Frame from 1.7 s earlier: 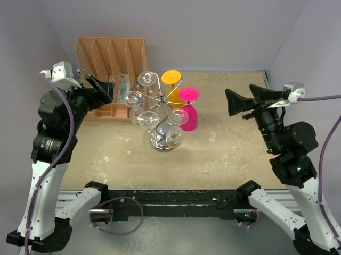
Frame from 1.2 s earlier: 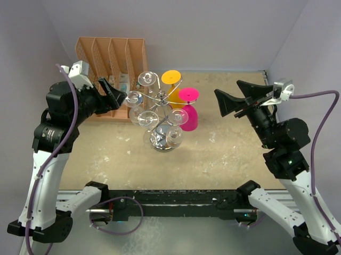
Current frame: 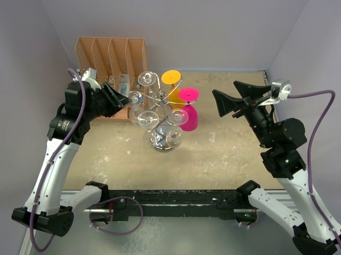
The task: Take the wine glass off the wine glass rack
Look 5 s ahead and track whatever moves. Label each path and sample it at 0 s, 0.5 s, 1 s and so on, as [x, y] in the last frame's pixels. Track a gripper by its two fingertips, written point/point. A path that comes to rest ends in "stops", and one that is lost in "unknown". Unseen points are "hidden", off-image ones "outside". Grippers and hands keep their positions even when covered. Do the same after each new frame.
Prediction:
clear wine glass: [136, 110] [136, 110] [134, 109] [129, 110] [130, 109] [130, 107] [133, 103] [136, 109] [117, 116] [114, 86] [138, 60]
robot's left gripper: [126, 104]/[131, 100] [128, 100]/[130, 98] [128, 101]/[129, 100] [128, 100]/[128, 99] [129, 98]/[129, 98] [127, 95]/[128, 95] [131, 91]/[132, 91] [136, 98]/[136, 98] [119, 106]/[119, 106] [96, 65]/[96, 64] [128, 39]/[128, 39]
robot's right gripper: [213, 89]/[233, 80] [213, 89]/[233, 81] [214, 89]/[234, 81] [218, 90]/[238, 81] [220, 90]/[239, 81] [220, 90]/[239, 81] [220, 90]/[239, 81] [219, 89]/[239, 81] [220, 89]/[239, 81] [215, 89]/[233, 78] [186, 81]/[198, 68]

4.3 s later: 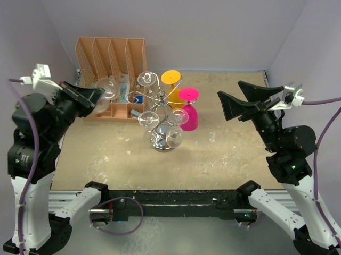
clear wine glass: [104, 97] [128, 71] [150, 48] [155, 51] [157, 58] [162, 60] [204, 33] hidden hidden [241, 68] [237, 77]
robot's left gripper: [103, 89]/[103, 88] [116, 42]/[116, 42] [127, 40]/[127, 40] [124, 45]/[124, 45] [124, 51]/[124, 51] [124, 50]/[124, 50] [130, 59]/[125, 55] [111, 78]/[121, 70] [104, 87]/[118, 80] stops
robot's right gripper: [219, 89]/[238, 80] [199, 84]/[214, 71] [180, 75]/[187, 61] [176, 72]/[174, 59] [181, 74]/[176, 66] [180, 69]/[179, 67] [202, 70]/[202, 70] [256, 31]/[257, 32] [237, 61]/[238, 61] [237, 66]/[238, 66] [236, 76]/[237, 76]

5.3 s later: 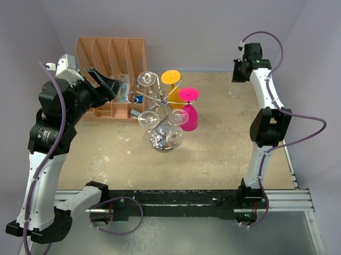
clear champagne flute: [150, 93] [150, 93] [150, 93] [150, 93] [150, 93] [150, 93] [150, 93] [150, 93] [150, 93] [148, 93] [143, 93]
robot's left gripper: [105, 89]/[120, 82] [106, 89]/[120, 82] [106, 89]/[120, 82] [106, 89]/[120, 82] [107, 92]/[122, 86] [115, 102]/[128, 96] [116, 99]/[130, 94] [134, 85]/[144, 79] [141, 80]/[146, 77] [142, 80]/[144, 78] [143, 77]/[143, 77]
robot's right gripper: [234, 81]/[235, 81] [233, 81]/[234, 81] [232, 81]/[234, 81] [231, 73]/[239, 74] [223, 67]/[236, 66] [218, 80]/[231, 77] [217, 86]/[231, 81] [219, 89]/[234, 82] stops

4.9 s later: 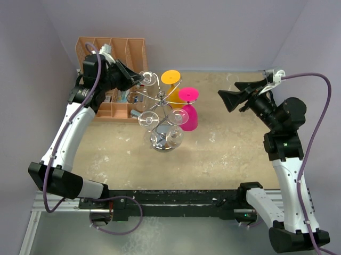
clear champagne flute: [143, 94] [140, 89] [146, 90] [146, 91] [126, 89] [129, 65] [159, 30] [184, 47] [190, 55] [191, 61] [200, 62]
robot's left gripper: [142, 78]/[143, 77] [143, 73]/[143, 73] [147, 70]/[147, 70] [148, 77]/[148, 77] [130, 79]/[130, 79] [130, 51]/[130, 51] [141, 22]/[141, 21] [162, 38]/[162, 38] [161, 44]/[160, 44] [158, 51]/[158, 51] [158, 51]/[155, 51]
robot's right gripper: [220, 90]/[236, 82] [221, 89]/[236, 82] [221, 89]/[236, 82] [221, 88]/[236, 81] [221, 89]/[236, 82] [221, 88]/[236, 81] [222, 80]/[236, 74] [213, 68]/[220, 60] [215, 75]/[211, 63] [214, 76]/[208, 68] [223, 77]/[223, 76]

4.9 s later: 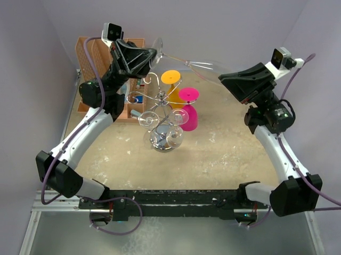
clear champagne flute: [194, 65] [236, 42] [270, 52] [250, 85] [243, 93] stops
robot's left gripper: [157, 51]/[156, 51] [167, 57]/[157, 53] [138, 62]/[145, 58] [119, 73]/[132, 70] [107, 79]/[123, 75] [108, 79]/[127, 75] [119, 78]/[137, 73] [120, 77]/[138, 73] [122, 78]/[139, 73] stops
robot's right gripper: [222, 76]/[222, 75] [238, 78]/[237, 77] [273, 62]/[275, 62] [239, 93]/[241, 93] [238, 95]/[239, 95] [243, 96]/[244, 96] [241, 93]/[243, 93] [240, 85]/[245, 86] [241, 71]/[254, 73] [250, 68]/[262, 71] [251, 77]/[258, 79]

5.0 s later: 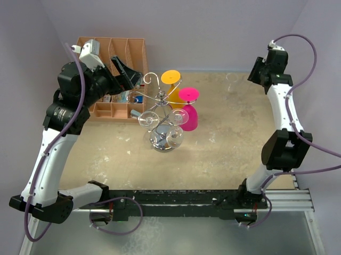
robot's left gripper: [124, 79]/[141, 74] [124, 79]/[141, 75] [124, 79]/[141, 75] [124, 79]/[142, 75] [125, 81]/[142, 75] [125, 88]/[142, 82] [122, 92]/[140, 87] [140, 70]/[161, 70] [143, 73]/[165, 74] [148, 73]/[169, 77] [149, 74]/[170, 79]
robot's right gripper: [251, 77]/[258, 79] [250, 81]/[254, 83] [254, 83]/[255, 83] [255, 82]/[257, 83] [254, 78]/[261, 80] [240, 66]/[253, 68] [206, 82]/[215, 80] [202, 76]/[213, 72] [205, 76]/[219, 70] [212, 73]/[229, 65] [212, 70]/[230, 64]

